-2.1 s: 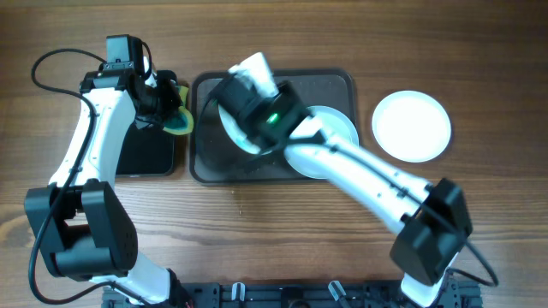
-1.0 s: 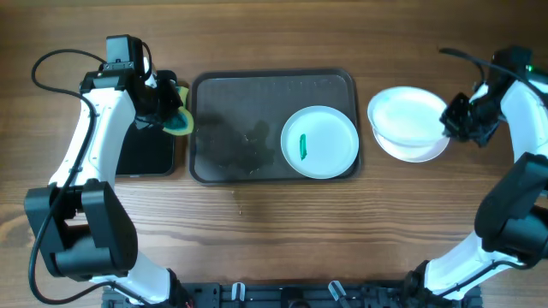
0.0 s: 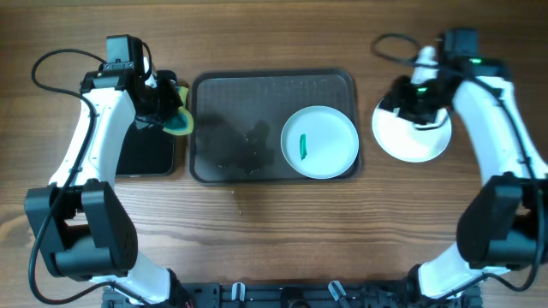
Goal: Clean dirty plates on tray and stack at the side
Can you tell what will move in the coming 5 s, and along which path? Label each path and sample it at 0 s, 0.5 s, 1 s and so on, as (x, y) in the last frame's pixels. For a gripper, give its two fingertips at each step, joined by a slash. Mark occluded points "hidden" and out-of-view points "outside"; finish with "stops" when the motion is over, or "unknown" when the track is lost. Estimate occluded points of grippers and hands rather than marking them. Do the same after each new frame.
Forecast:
white plate: (320, 142) (320, 142) (318, 142) (283, 144) (256, 140) (256, 140) (247, 144) (241, 145) stops
green and yellow sponge: (177, 112) (177, 112) (177, 112) (177, 112) (177, 112) (177, 110) (187, 112) (209, 123) (227, 140) (239, 146) (226, 139)
robot's left gripper: (175, 110)/(175, 110) (175, 110)/(175, 110) (175, 110)/(175, 110) (175, 110)/(175, 110) (175, 110)/(175, 110) (175, 108)/(175, 108) (176, 108)/(176, 108) (211, 117)/(211, 117) (228, 141)/(228, 141) (252, 147)/(252, 147) (221, 136)/(221, 136)
robot's right gripper: (374, 107)/(391, 114) (349, 147)/(359, 150) (349, 155)/(353, 156) (319, 148)/(320, 149) (288, 149)/(296, 152) (288, 126)/(301, 128) (278, 142)/(280, 143) stops

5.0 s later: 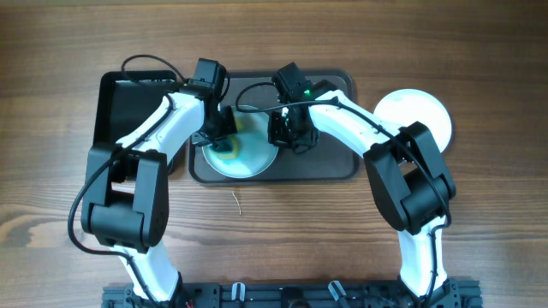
white plate: (241, 142) (241, 145) (243, 138) (245, 136) (243, 139) (244, 138) (244, 137) (245, 138) (280, 128) (293, 116) (297, 113)
green and yellow sponge: (226, 139) (234, 151) (230, 135) (248, 135) (233, 134) (248, 136) (230, 128) (214, 121) (208, 115) stops
robot's left gripper: (221, 136)/(221, 136) (237, 150)/(237, 150) (228, 127)/(228, 127) (249, 135)/(249, 135) (222, 123)/(222, 123) (251, 137)/(251, 137) (224, 126)/(224, 126) (213, 116)/(213, 116) (208, 110)/(208, 110) stops
robot's right gripper: (277, 143)/(278, 144) (278, 144)/(278, 144) (280, 142)/(280, 142) (281, 142)/(281, 142) (280, 140)/(281, 140) (281, 143)/(281, 143) (281, 142)/(281, 142) (282, 143)/(283, 143) (319, 125)/(319, 125) (333, 111)/(334, 111) (337, 97)/(337, 97)

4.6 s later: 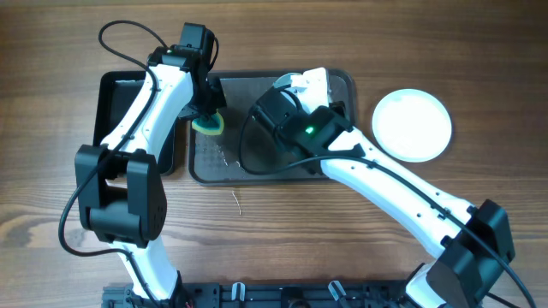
white plate: (295, 114) (297, 113) (299, 112) (325, 109) (407, 101) (413, 125) stops
green and yellow sponge: (208, 115) (208, 115) (208, 115) (208, 115) (209, 115) (208, 115) (192, 115) (134, 110) (142, 126) stops
robot's left gripper: (208, 110)/(208, 110) (208, 110)/(208, 110) (208, 110)/(208, 110) (208, 110)/(209, 110) (209, 109)/(209, 109) (209, 109)/(209, 109) (198, 109)/(198, 109) (129, 102)/(129, 102) (123, 125)/(160, 117) (94, 97)/(138, 82) (88, 92)/(133, 76)
robot's right gripper: (337, 109)/(337, 109) (337, 95)/(337, 95) (329, 101)/(329, 101) (360, 107)/(360, 107) (461, 121)/(462, 121) (438, 134)/(453, 146) (422, 111)/(448, 126) (381, 107)/(410, 116) (381, 109)/(410, 118) (396, 95)/(442, 107) (424, 125)/(478, 139)

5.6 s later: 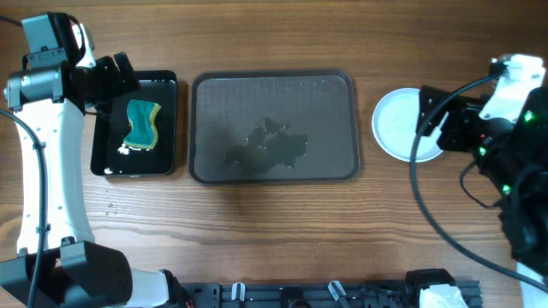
robot's left gripper: (88, 92)/(133, 76) (88, 93)/(133, 76) (88, 93)/(133, 76) (88, 93)/(133, 76) (88, 93)/(133, 76) (77, 60)/(136, 52) (129, 142)/(180, 145) (146, 163)/(193, 167) stops
robot's right gripper: (421, 88)/(478, 94) (406, 133)/(457, 131) (393, 156)/(436, 156) stops

